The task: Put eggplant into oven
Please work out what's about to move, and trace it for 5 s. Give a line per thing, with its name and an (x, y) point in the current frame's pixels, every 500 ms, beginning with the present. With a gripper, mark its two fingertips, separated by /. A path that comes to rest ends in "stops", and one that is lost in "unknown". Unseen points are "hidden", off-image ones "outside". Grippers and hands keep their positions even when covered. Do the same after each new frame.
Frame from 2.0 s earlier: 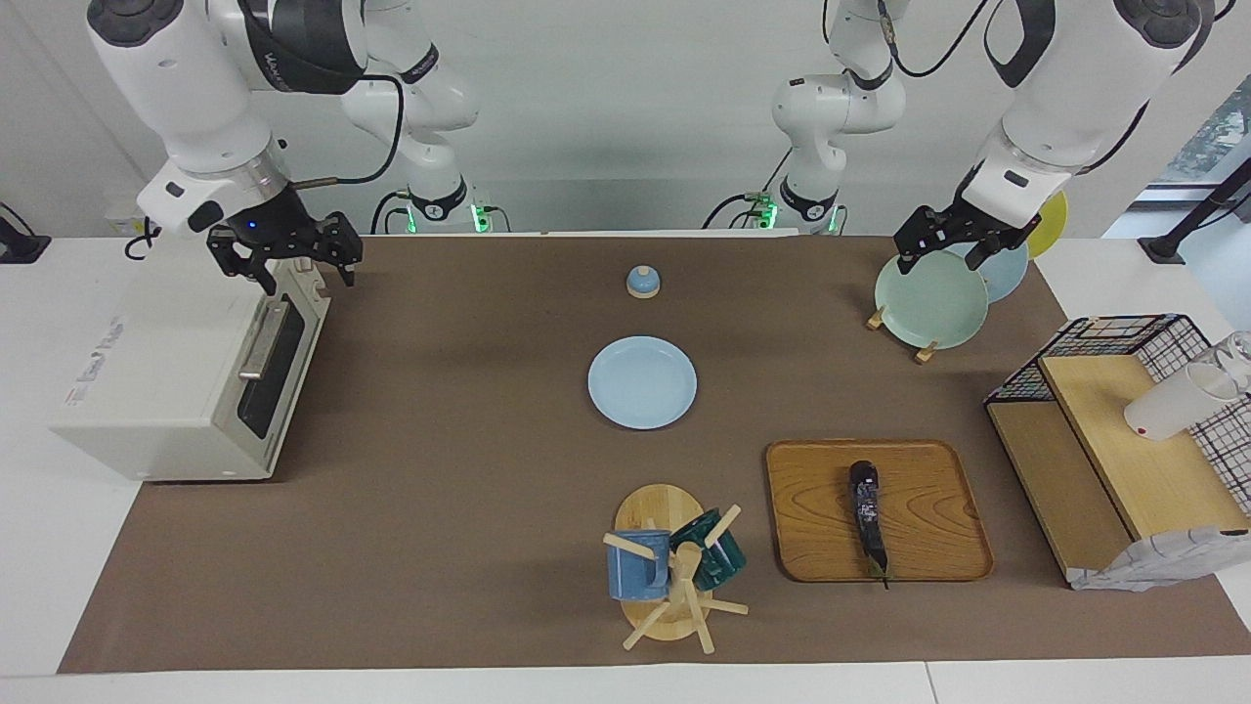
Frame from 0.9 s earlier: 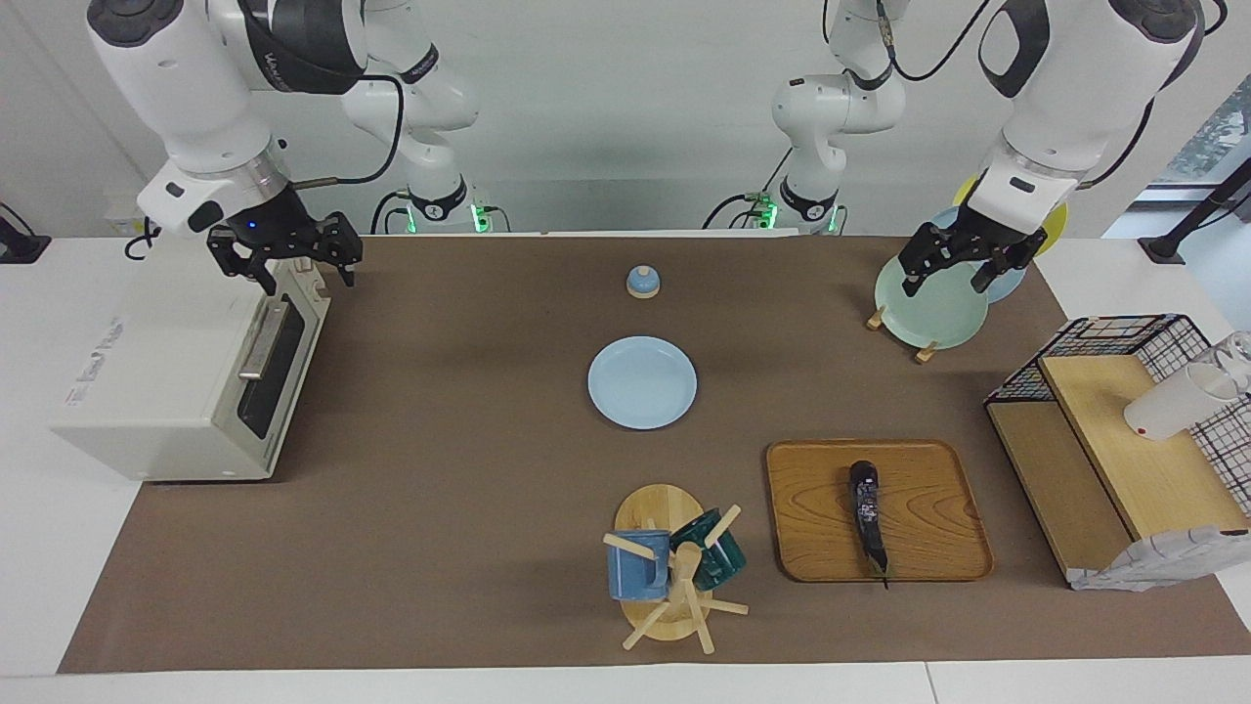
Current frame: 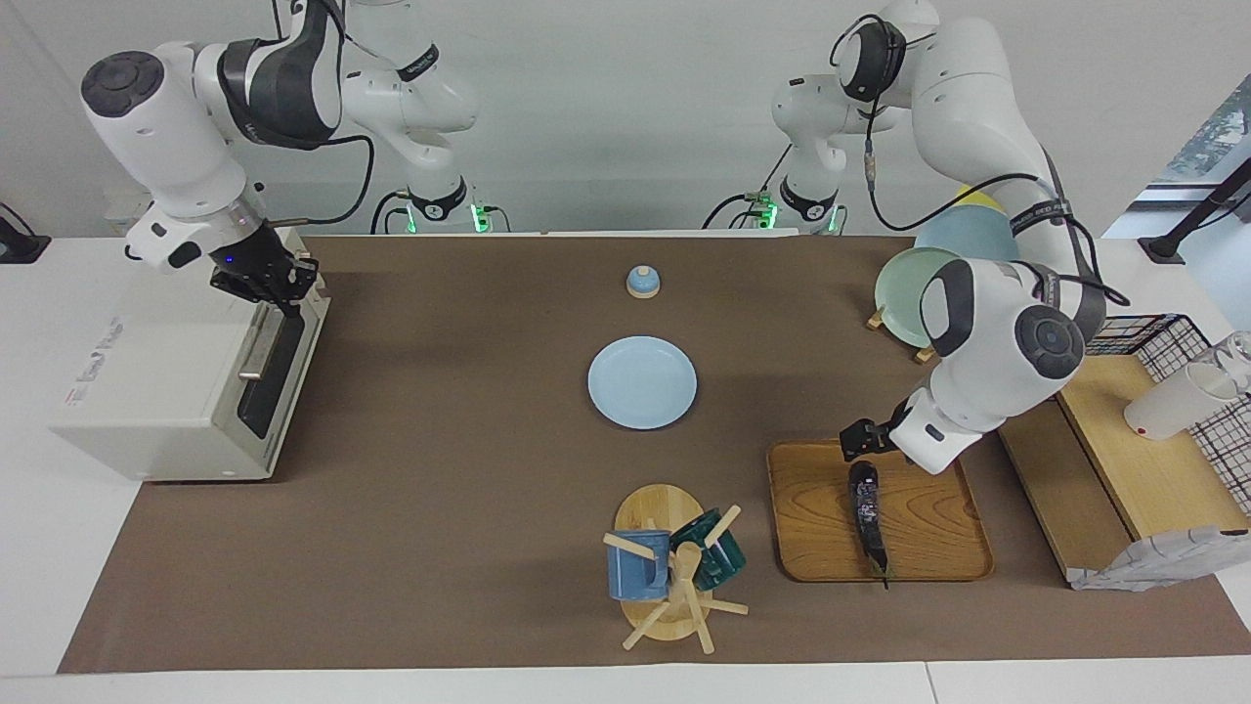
dark purple eggplant: (868, 516) (868, 516) (868, 516) (868, 516) (869, 513) (869, 472) (768, 400) (689, 366) (654, 374) (645, 381) (644, 380)
oven door with glass window: (274, 372) (274, 372) (274, 372) (278, 372) (291, 374) (313, 382) (326, 387) (333, 390) stops
robot's left gripper: (854, 456)/(911, 457) (850, 495)/(907, 501) (838, 492)/(894, 499) (841, 492)/(893, 499) (852, 492)/(878, 495) (851, 434)/(877, 434) (753, 351)/(778, 350) (659, 346)/(683, 346) (631, 362)/(653, 363) (627, 367)/(650, 367) (646, 363)/(697, 362)
robot's right gripper: (290, 314)/(297, 313) (273, 326)/(274, 326) (270, 326)/(270, 326) (281, 329)/(282, 329) (324, 340)/(324, 340) (370, 369)/(371, 369) (383, 385)/(384, 384) (390, 391)/(391, 391) (396, 397)/(397, 397) (419, 397)/(419, 397) (444, 388)/(464, 384)

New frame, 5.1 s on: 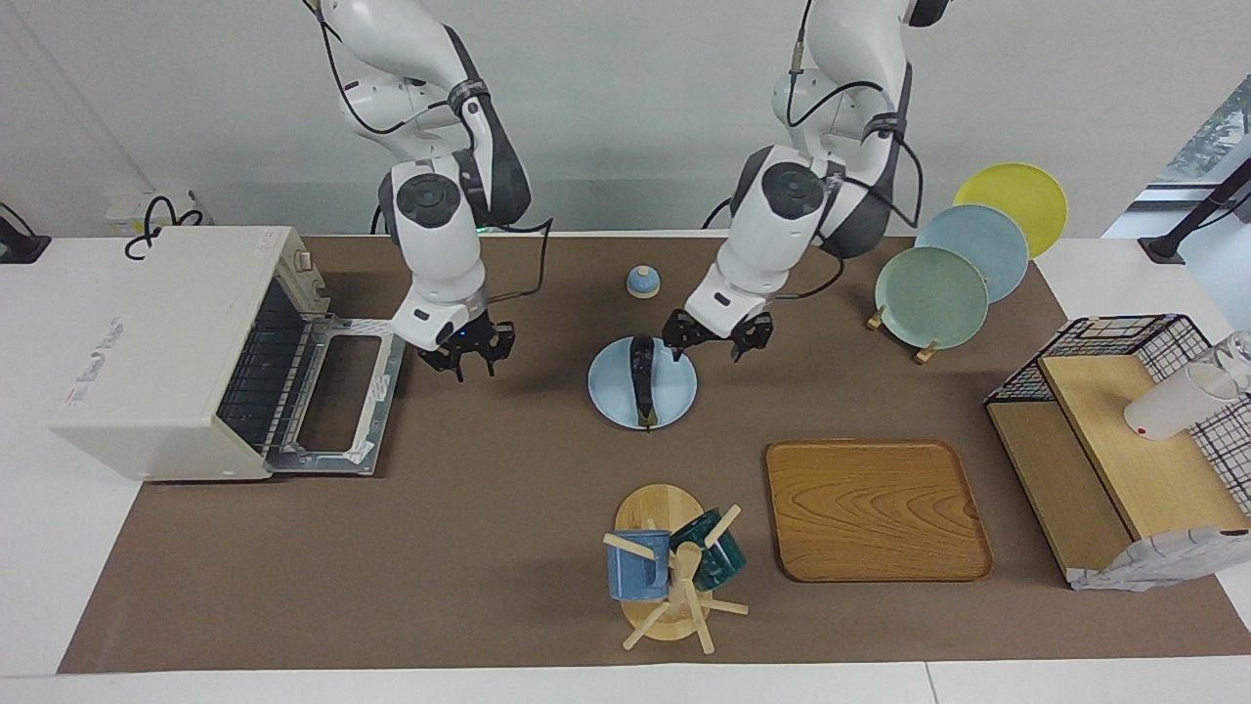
dark purple eggplant: (643, 379) (643, 379) (643, 379) (643, 380) (632, 383) (527, 376) (387, 359) (266, 369) (257, 364) (281, 365) (292, 364)
light blue plate: (641, 381) (641, 381) (641, 381) (641, 382) (630, 387) (522, 382) (386, 358) (276, 367) (268, 360) (276, 364) (279, 364)
robot's left gripper: (677, 361)/(730, 361) (817, 350)/(875, 352) (910, 312)/(972, 311) (912, 258)/(977, 257) (902, 258)/(967, 258) (906, 256)/(971, 256) (906, 254)/(971, 253) (909, 251)/(974, 250) stops
robot's right gripper: (460, 380)/(487, 375) (611, 346)/(639, 340) (690, 385)/(714, 379) (684, 380)/(706, 374) (680, 374)/(681, 373) (584, 373)/(585, 373) (443, 347)/(445, 347) (326, 353)/(328, 353) (319, 350)/(324, 350) (320, 345)/(336, 343) (391, 366)/(392, 366)

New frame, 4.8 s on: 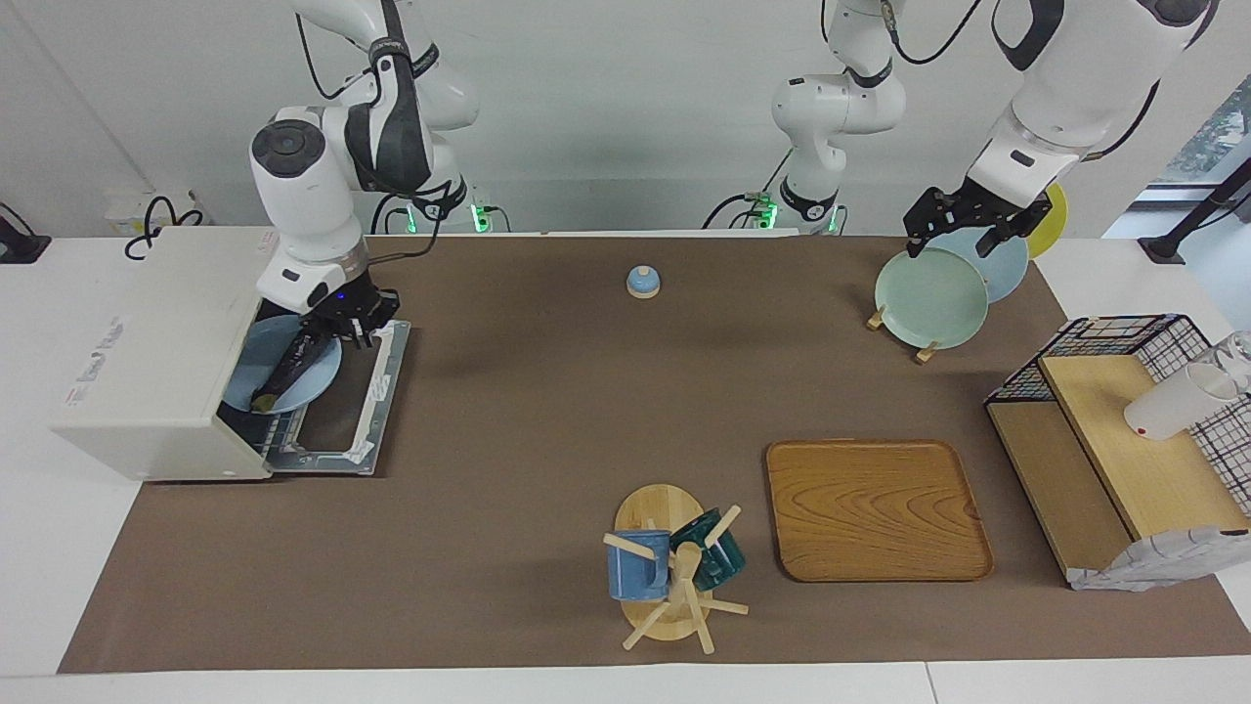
light blue plate: (279, 364) (279, 364) (279, 364) (279, 364) (276, 363) (259, 359) (238, 366) stops
oven door with glass window: (340, 395) (340, 395) (340, 395) (340, 395) (336, 393) (316, 382) (277, 372) stops
robot's right gripper: (354, 346)/(365, 344) (408, 395)/(409, 395) (409, 402)/(409, 402) (405, 403)/(406, 402) (397, 400)/(397, 400) (366, 372)/(366, 372) (278, 341)/(279, 340) (271, 325)/(274, 325) (282, 295)/(307, 290) (271, 279)/(342, 268) (276, 262)/(349, 251)

